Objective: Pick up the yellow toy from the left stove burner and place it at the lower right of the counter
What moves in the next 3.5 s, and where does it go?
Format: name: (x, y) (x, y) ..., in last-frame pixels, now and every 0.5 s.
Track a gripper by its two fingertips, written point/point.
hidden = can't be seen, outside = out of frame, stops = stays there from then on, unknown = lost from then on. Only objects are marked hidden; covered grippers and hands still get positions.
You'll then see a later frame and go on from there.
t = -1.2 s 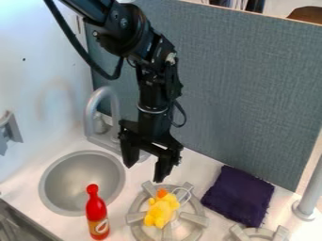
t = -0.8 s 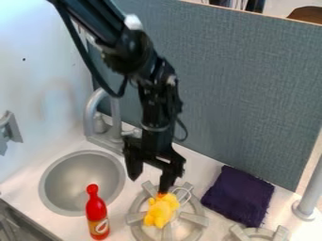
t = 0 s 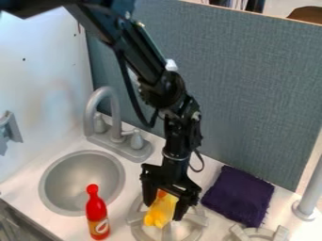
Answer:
yellow plush toy: (162, 209) (155, 211) (183, 200) hidden hidden hidden hidden hidden
black robot gripper: (148, 206)/(177, 220) (143, 215)/(163, 226) (174, 204)/(191, 215) outside outside outside outside (160, 193)/(199, 217)

